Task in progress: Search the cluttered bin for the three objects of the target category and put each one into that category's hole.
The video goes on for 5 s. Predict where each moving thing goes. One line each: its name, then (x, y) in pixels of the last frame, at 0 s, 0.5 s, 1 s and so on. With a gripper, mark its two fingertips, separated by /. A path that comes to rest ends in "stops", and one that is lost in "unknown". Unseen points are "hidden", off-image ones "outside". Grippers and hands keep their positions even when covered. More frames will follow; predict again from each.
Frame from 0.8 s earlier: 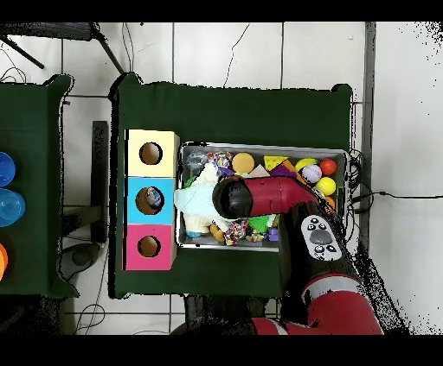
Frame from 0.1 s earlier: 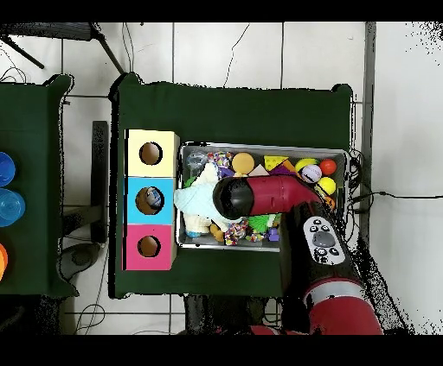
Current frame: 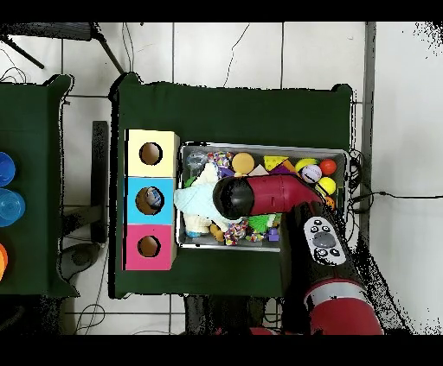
gripper: (236, 188)/(248, 190) (238, 189)/(251, 191) (236, 188)/(249, 191) (224, 189)/(237, 190) (216, 188)/(229, 189) (216, 184)/(229, 186) (214, 181)/(227, 183) (216, 176)/(230, 179) (215, 171)/(229, 173) (205, 169)/(219, 171) (197, 162)/(211, 164)

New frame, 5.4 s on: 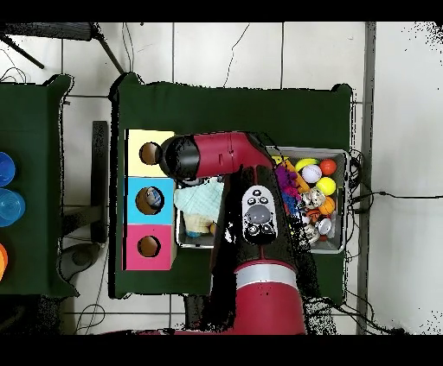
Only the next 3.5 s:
gripper: (203, 159)/(216, 161) (208, 156)/(221, 158) (208, 157)/(221, 160) (208, 154)/(220, 159) (213, 147)/(224, 154) (224, 143)/(233, 154) (242, 148)/(247, 161) (253, 158)/(256, 171)

